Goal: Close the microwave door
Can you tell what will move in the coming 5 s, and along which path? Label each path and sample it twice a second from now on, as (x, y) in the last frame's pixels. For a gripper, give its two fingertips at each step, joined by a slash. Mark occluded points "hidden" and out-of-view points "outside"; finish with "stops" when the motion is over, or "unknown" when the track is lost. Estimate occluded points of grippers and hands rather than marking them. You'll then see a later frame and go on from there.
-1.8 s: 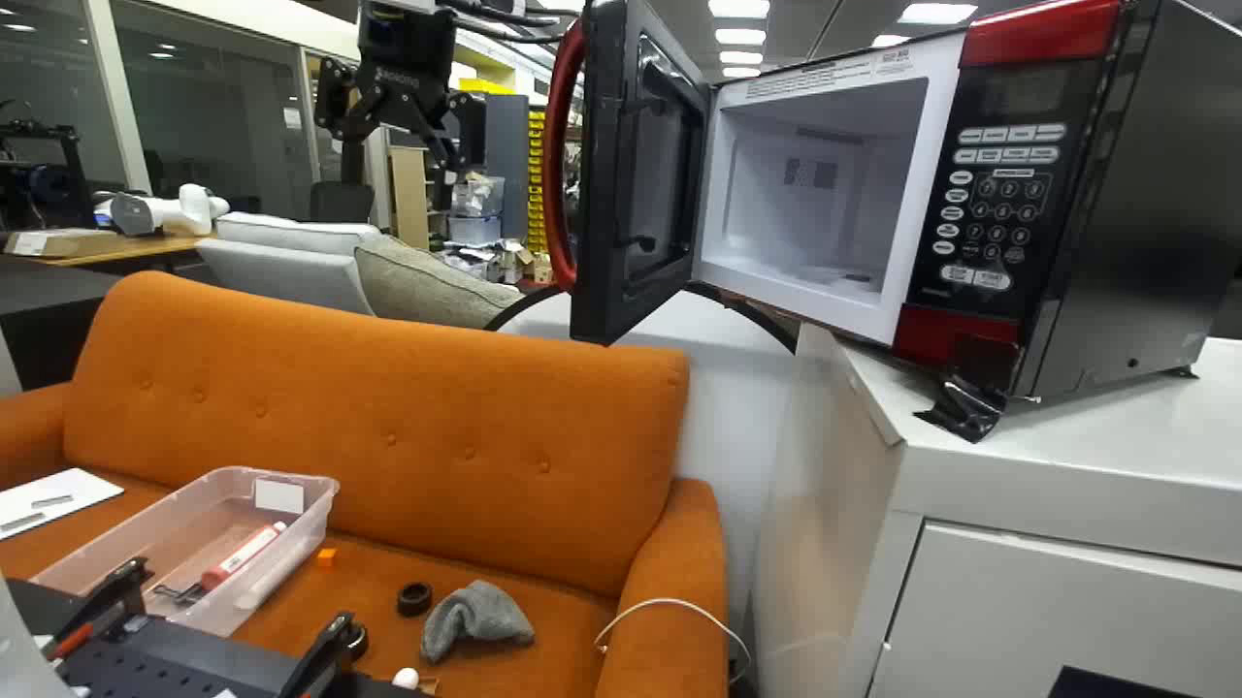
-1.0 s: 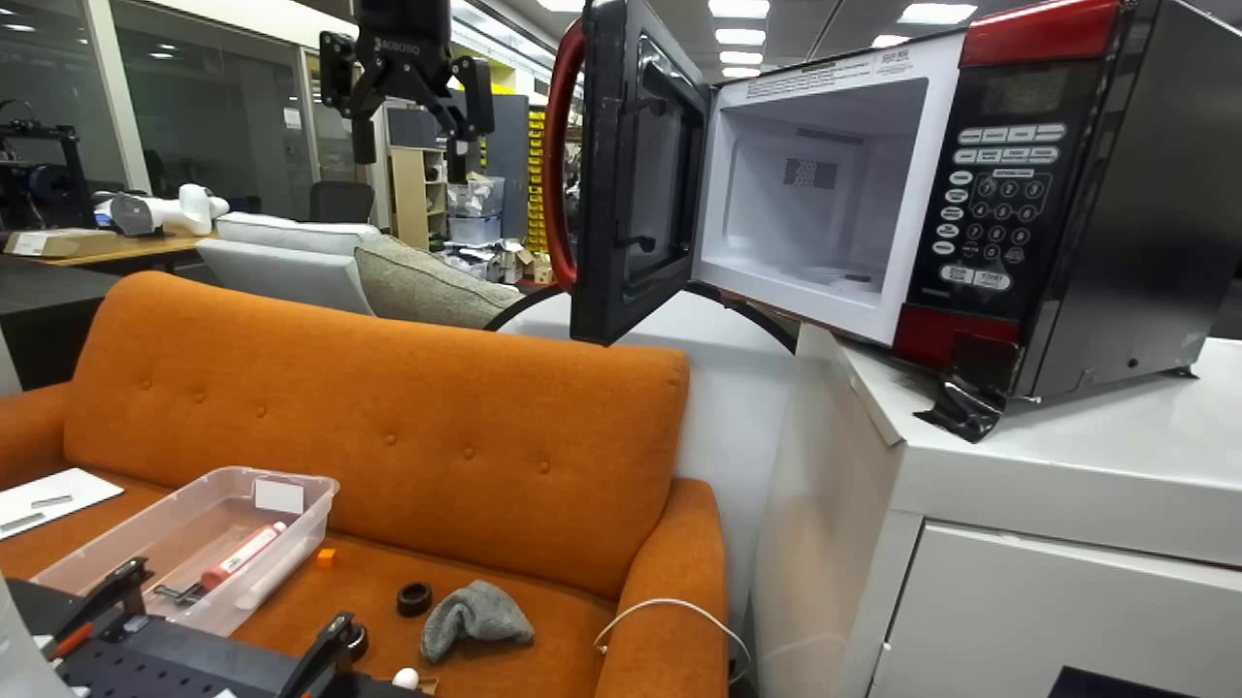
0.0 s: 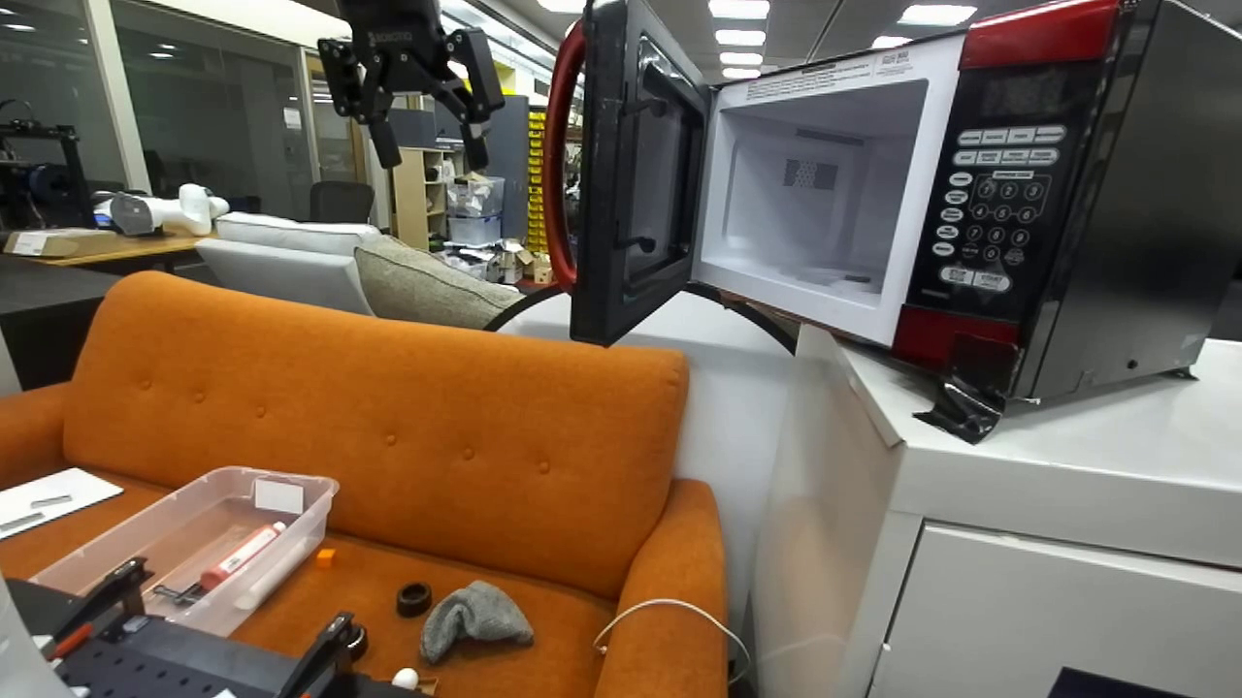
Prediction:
red microwave door with handle: (637, 171) (637, 171) (637, 171) (637, 171) (637, 171) (637, 171) (637, 171) (635, 170) (634, 169) (643, 170) (675, 172)
black robot gripper: (390, 167)/(477, 167) (401, 159)/(485, 147) (420, 155)/(496, 135) (459, 165)/(514, 152) (498, 182)/(539, 182) (529, 171)/(567, 166) (537, 172)/(571, 164) (543, 178)/(571, 176) (550, 185)/(572, 191) (569, 191)/(587, 203) (611, 194)/(629, 206)

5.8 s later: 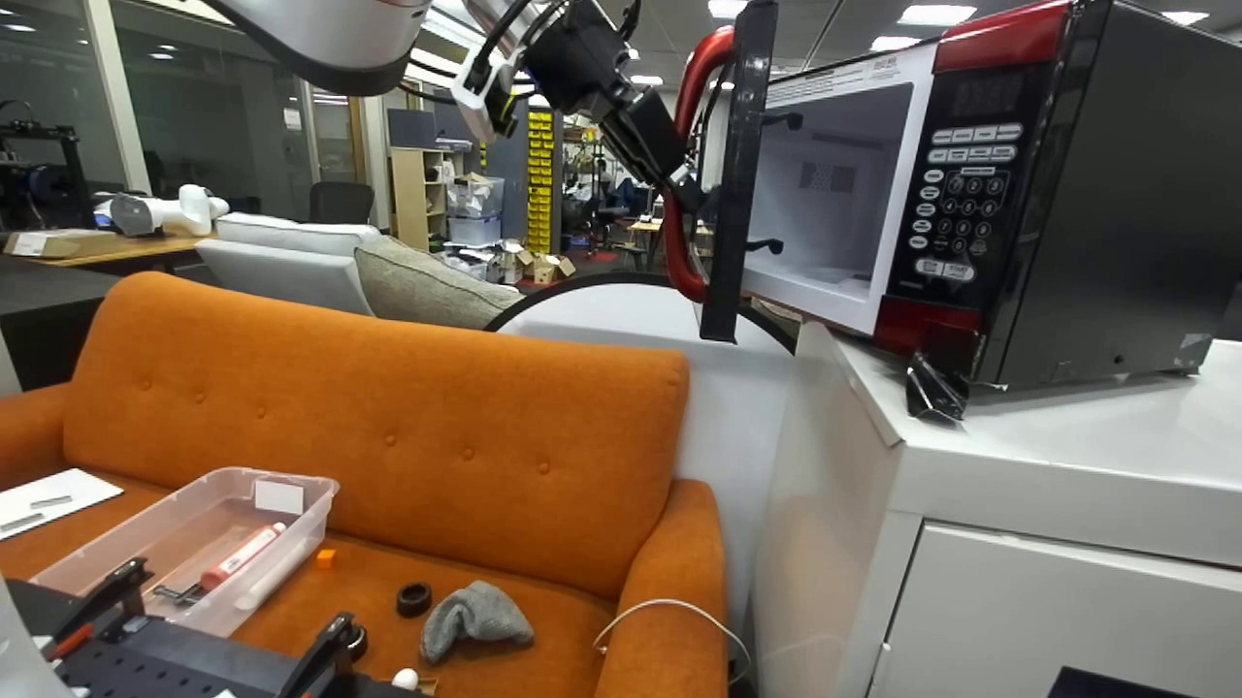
red microwave door with handle: (726, 176) (750, 178) (773, 179) (799, 181) (810, 182) (810, 182) (813, 183) (819, 185) (824, 186) stops
black robot gripper: (677, 200)/(697, 211) (712, 200)/(734, 212) (746, 201)/(772, 213) (781, 204)/(809, 216) (796, 206)/(824, 219) (796, 205)/(826, 218) (803, 202)/(834, 214) (817, 205)/(851, 216) (834, 208)/(869, 219) (846, 209)/(882, 220) (856, 209)/(893, 221)

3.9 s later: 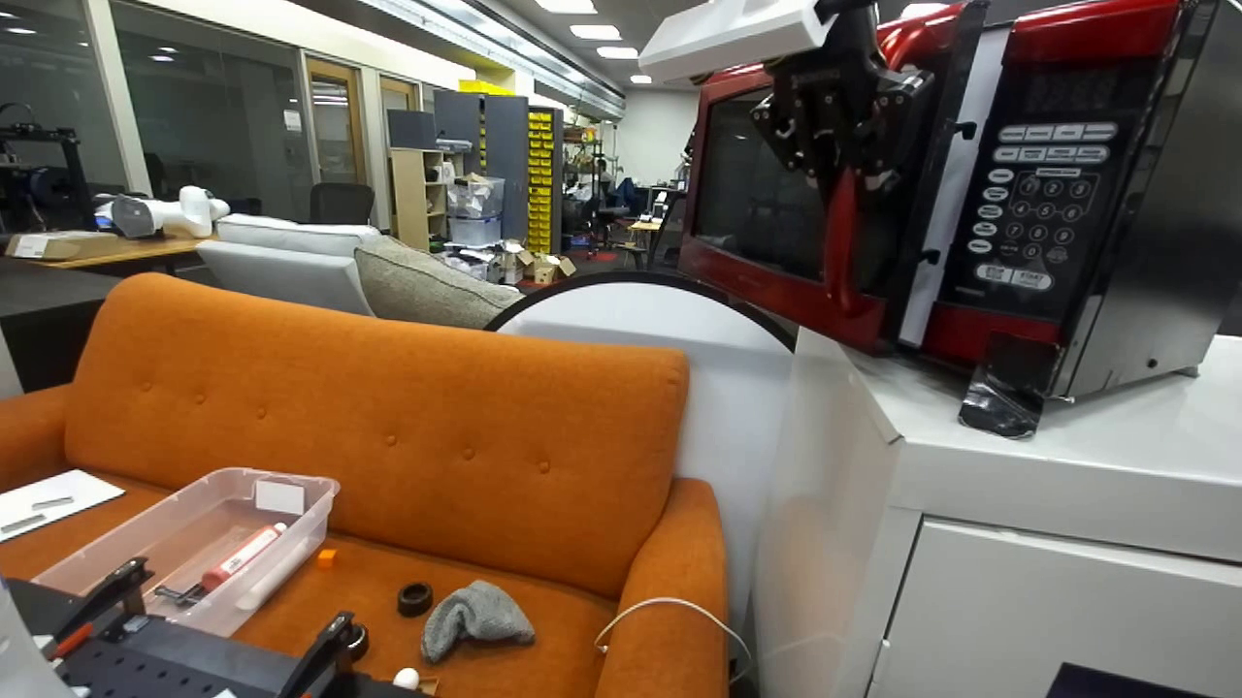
red microwave door with handle: (823, 186) (827, 187) (832, 188) (833, 188) (833, 188) (833, 188) (842, 191) stops
black robot gripper: (831, 207)/(866, 219) (842, 208)/(878, 220) (854, 209)/(891, 221) (856, 209)/(893, 221) (856, 209)/(893, 221) (856, 209)/(893, 221) (875, 215)/(910, 225) (884, 219)/(921, 230) (874, 217)/(938, 229) (818, 203)/(926, 214) (693, 191)/(810, 198)

